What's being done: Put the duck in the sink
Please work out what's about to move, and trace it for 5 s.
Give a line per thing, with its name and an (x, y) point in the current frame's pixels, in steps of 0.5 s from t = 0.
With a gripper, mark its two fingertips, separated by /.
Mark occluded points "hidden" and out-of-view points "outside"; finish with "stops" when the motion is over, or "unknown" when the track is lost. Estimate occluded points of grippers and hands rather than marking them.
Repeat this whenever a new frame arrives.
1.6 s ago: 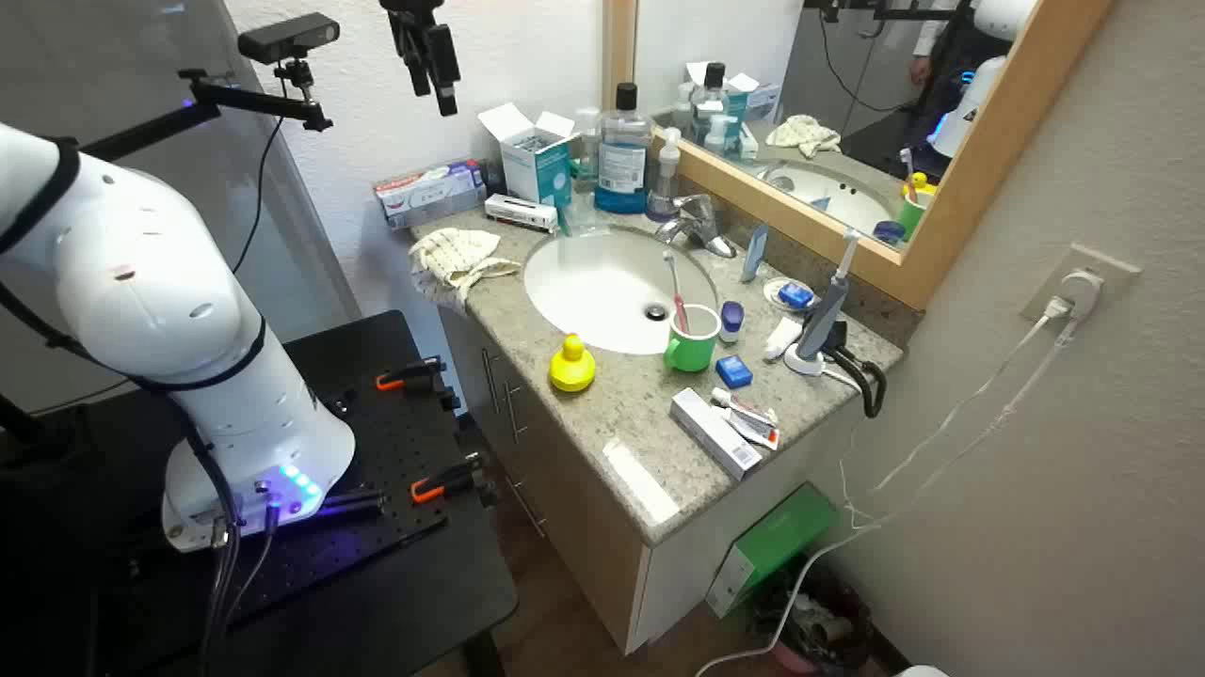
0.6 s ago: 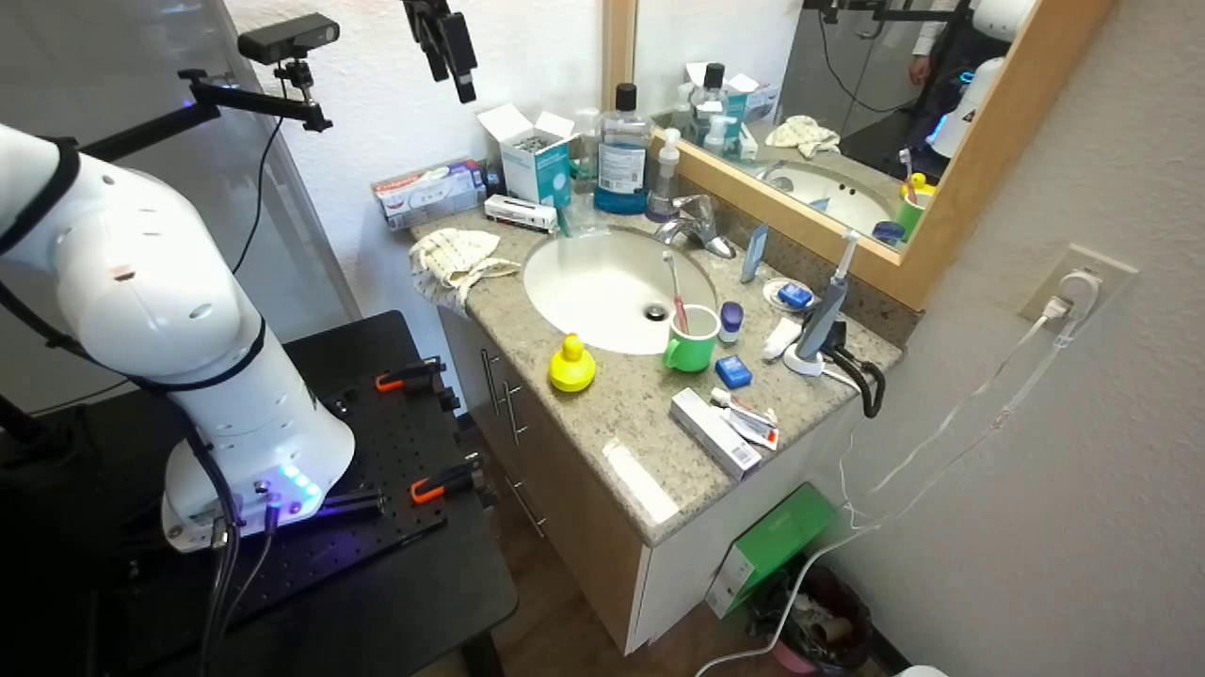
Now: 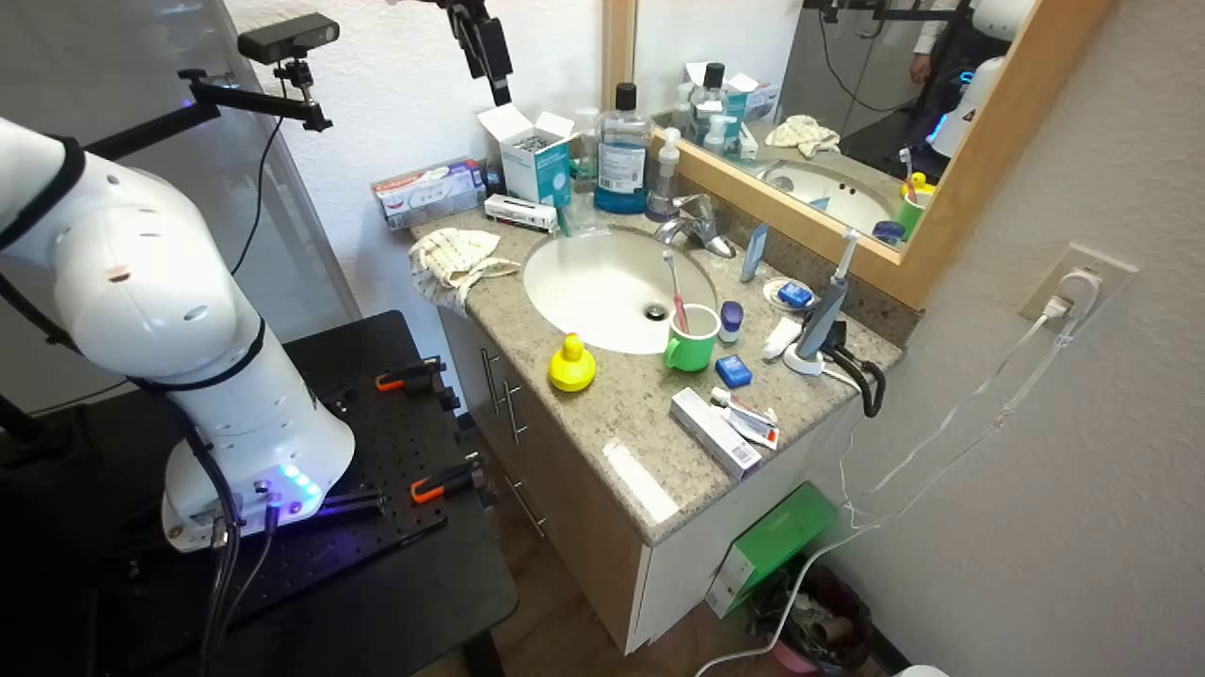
gripper: (506, 103)/(482, 77) (531, 131)/(512, 102) (551, 166)/(534, 135) (561, 203)/(545, 172) (572, 231)/(556, 201) (575, 243)/(560, 212) (570, 220)/(555, 186) (570, 215)/(559, 180) (578, 247)/(573, 212) (575, 272)/(572, 236) (561, 307)/(559, 271)

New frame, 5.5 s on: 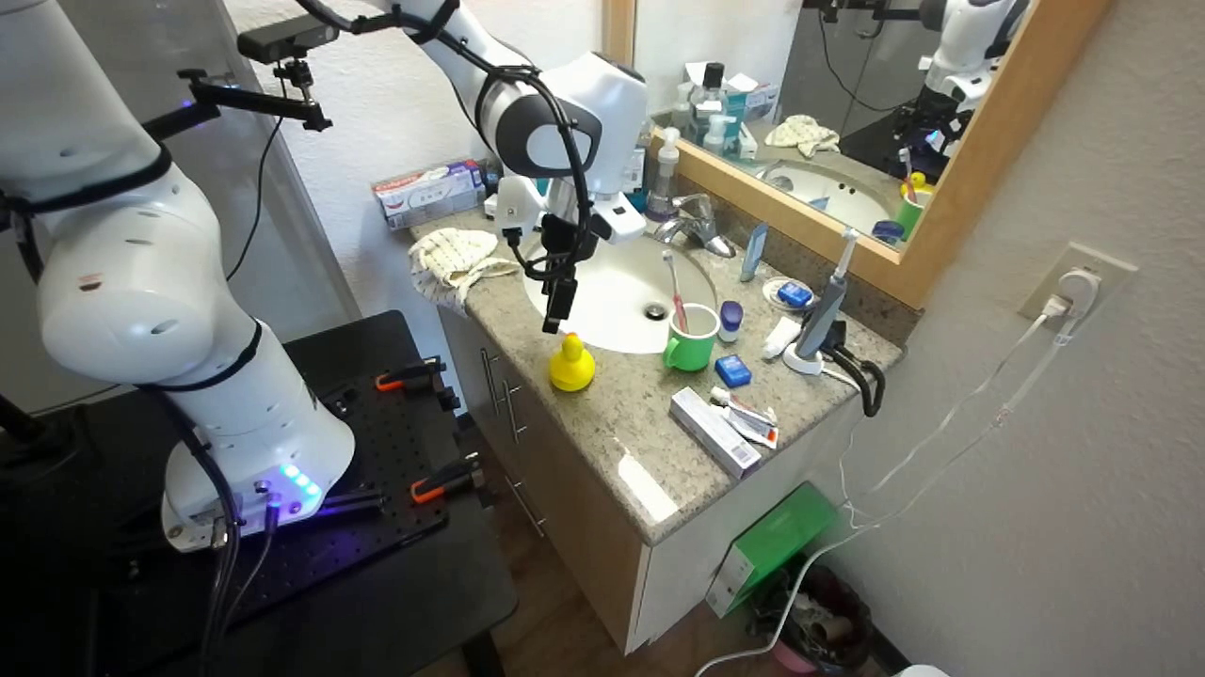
yellow rubber duck: (572, 365) (572, 365) (572, 365) (572, 365) (572, 365) (573, 362) (587, 334) (598, 266) (610, 250) (615, 261) (614, 278)
gripper: (552, 331)/(549, 296) (559, 339)/(554, 305) (583, 344)/(576, 309) (580, 360)/(575, 324) (575, 361)/(572, 337) (575, 355)/(574, 347) (589, 328)/(587, 320) (599, 256)/(594, 250) (612, 235)/(607, 229) (617, 256)/(613, 251) (615, 271)/(610, 266)

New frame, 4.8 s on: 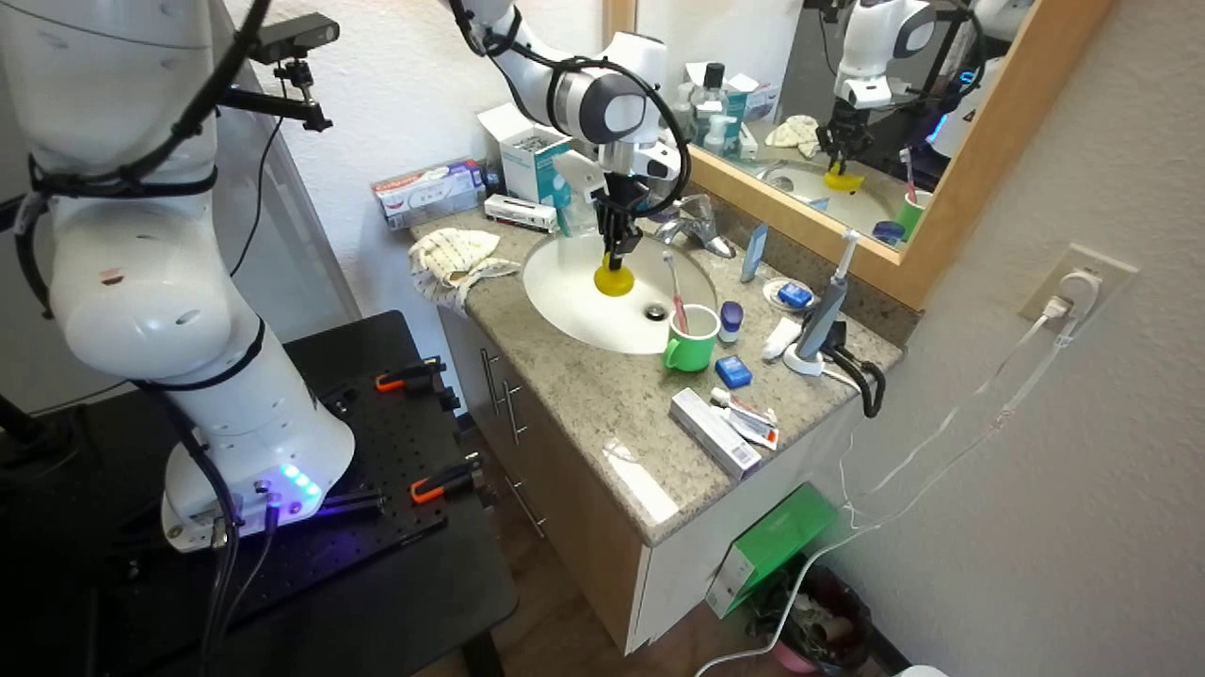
yellow rubber duck: (614, 275) (614, 283) (623, 287) (629, 291) (628, 296) (626, 296) (624, 299) (623, 307) (621, 313) stops
gripper: (616, 267)/(611, 262) (616, 276)/(611, 270) (627, 279)/(623, 274) (631, 287)/(627, 281) (630, 295)/(627, 289) (631, 288)/(627, 283) (626, 291)/(622, 285) (625, 303)/(621, 298) (625, 308)/(621, 302) stops

